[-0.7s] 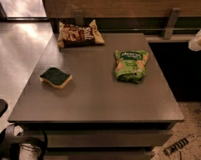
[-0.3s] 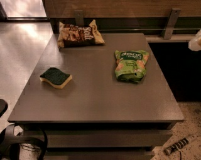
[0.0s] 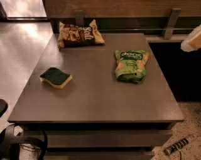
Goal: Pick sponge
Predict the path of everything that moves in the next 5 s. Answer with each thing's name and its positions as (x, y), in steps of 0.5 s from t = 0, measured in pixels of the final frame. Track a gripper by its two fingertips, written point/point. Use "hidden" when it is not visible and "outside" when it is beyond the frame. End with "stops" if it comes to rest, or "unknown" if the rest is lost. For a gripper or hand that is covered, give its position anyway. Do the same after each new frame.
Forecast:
robot gripper: (183, 47)/(200, 0) (146, 55)/(170, 0) (119, 67)/(145, 15) (98, 83)/(123, 38) (89, 87)/(113, 45) (82, 86)/(105, 46) (68, 85)/(90, 48) (60, 88)/(83, 54) (55, 91)/(78, 60) (54, 90)/(74, 65) (55, 85)/(68, 69)

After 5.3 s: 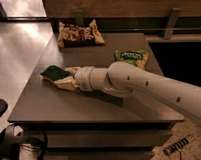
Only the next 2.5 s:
green and yellow sponge: (56, 76) (54, 74) (53, 73) (53, 69) (54, 62) (54, 58)
robot gripper: (56, 83)/(65, 70) (55, 82)/(65, 69) (54, 81)/(64, 68) (55, 78)/(64, 65) (58, 72)/(65, 57) (58, 69)/(65, 52)

